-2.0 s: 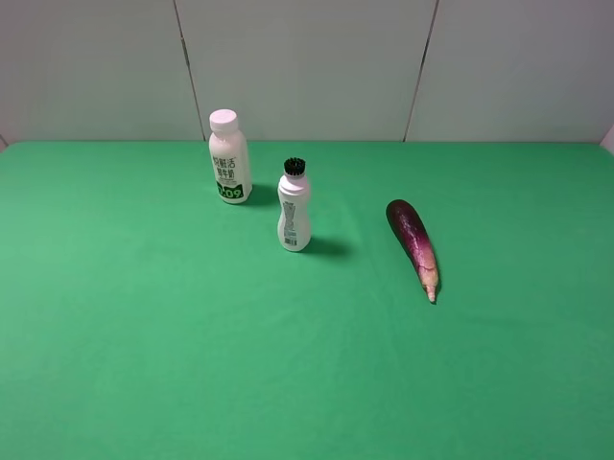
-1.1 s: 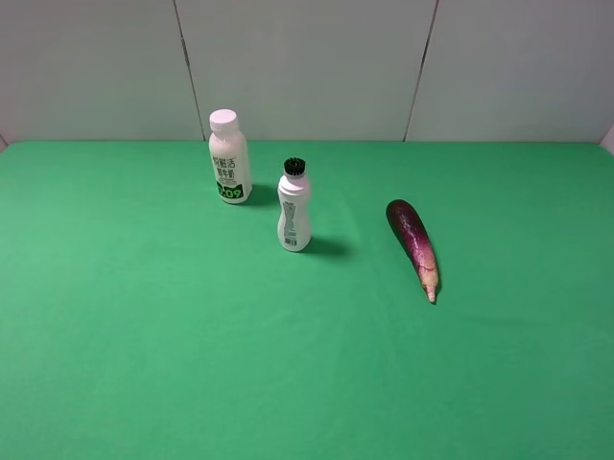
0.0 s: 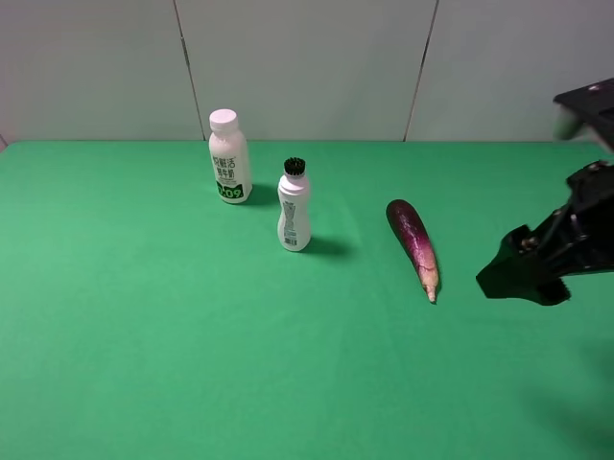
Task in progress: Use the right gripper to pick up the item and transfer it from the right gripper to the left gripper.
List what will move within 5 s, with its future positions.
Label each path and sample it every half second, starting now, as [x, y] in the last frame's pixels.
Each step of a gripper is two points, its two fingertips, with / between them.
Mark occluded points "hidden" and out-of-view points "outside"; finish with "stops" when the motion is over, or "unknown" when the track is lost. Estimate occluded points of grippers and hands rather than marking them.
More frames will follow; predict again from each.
purple eggplant: [413, 245] [413, 245] [413, 245] [413, 245] [413, 245] [413, 245] [406, 245] [413, 220] [421, 192] [386, 213] [331, 257]
right gripper: [480, 287]/[491, 276] [426, 305]/[436, 294] [402, 285]/[419, 277] [394, 282]/[440, 264] [398, 282]/[458, 262] [404, 280]/[444, 266] [415, 280]/[433, 269] [420, 249]/[438, 237] [424, 216]/[444, 202] [404, 243]/[422, 222] [374, 299]/[386, 268]

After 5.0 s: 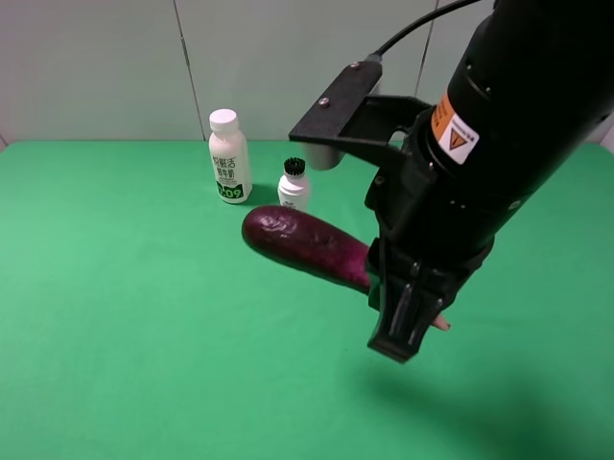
purple eggplant: [331, 257] [290, 210] [275, 212] [256, 220] [237, 229] [218, 237] [216, 238] [215, 238] [214, 238] [225, 233] [226, 232]
left gripper: outside outside [31, 298]/[0, 172] [79, 304]/[64, 176] [128, 309]/[127, 179] [176, 315]/[191, 182] [182, 294]/[196, 182] [185, 272]/[198, 181] [189, 250]/[200, 181] [192, 241]/[202, 175] [193, 241]/[202, 174]
right gripper: [374, 299]/[386, 268] [356, 266]/[368, 227] [352, 269]/[365, 226] [338, 276]/[350, 231] [324, 283]/[336, 236] [309, 290]/[322, 241] [306, 292]/[319, 243] [304, 295]/[317, 245] [301, 297]/[315, 247] [305, 327]/[310, 202] [338, 314]/[358, 176]

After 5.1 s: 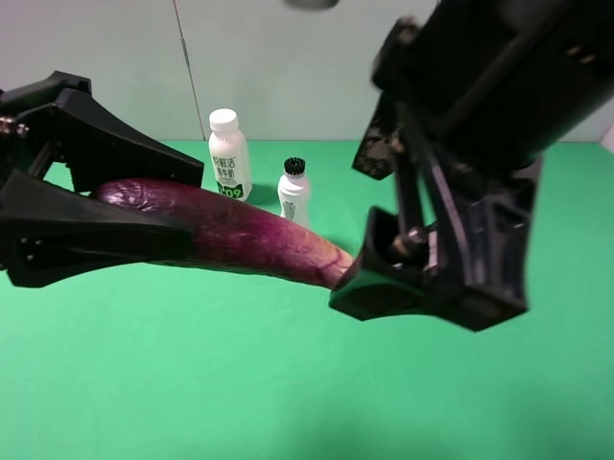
purple eggplant: [226, 232] [226, 232] [226, 232] [225, 235] [220, 243] [217, 246] [218, 240] [230, 162] [216, 128] [186, 111] [140, 116]
left gripper: [193, 241]/[202, 174] [193, 241]/[202, 174] [193, 241]/[202, 174] [192, 243]/[202, 177] [189, 252]/[200, 186] [188, 257]/[200, 190] [189, 248]/[199, 184] [205, 150]/[195, 117] [197, 97]/[188, 103] [172, 78]/[159, 91] [133, 88]/[120, 101]
right gripper: [343, 311]/[367, 172] [465, 317]/[489, 177] [529, 395]/[554, 259] [563, 450]/[582, 317] [576, 456]/[594, 328] [579, 458]/[593, 333] outside outside outside outside outside

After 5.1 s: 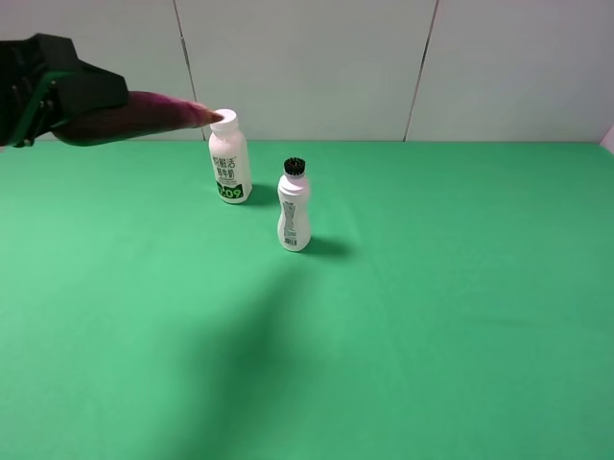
purple eggplant: [132, 118] [86, 161] [41, 193] [35, 197] [61, 212] [72, 226] [78, 244] [73, 245] [92, 241] [107, 238] [116, 238]
left gripper: [127, 91]/[113, 103] [87, 141]/[71, 147] [52, 182]/[33, 178] [64, 201]/[39, 183] [102, 222]/[71, 198] [110, 227]/[71, 204] [112, 224]/[49, 205] [119, 224]/[41, 202] [136, 200]/[56, 177] outside outside

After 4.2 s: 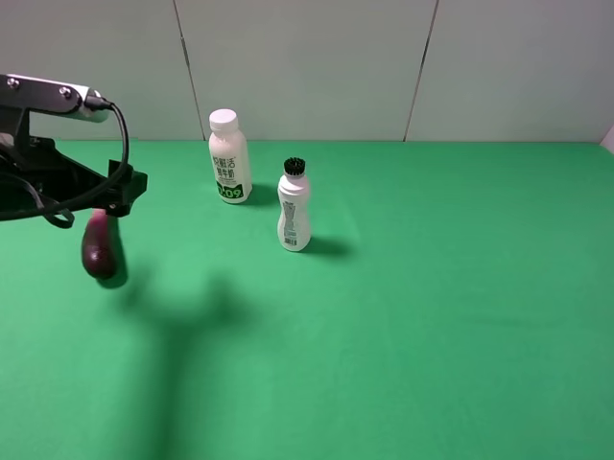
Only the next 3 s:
purple eggplant: [101, 239] [111, 238] [120, 237] [130, 237] stops

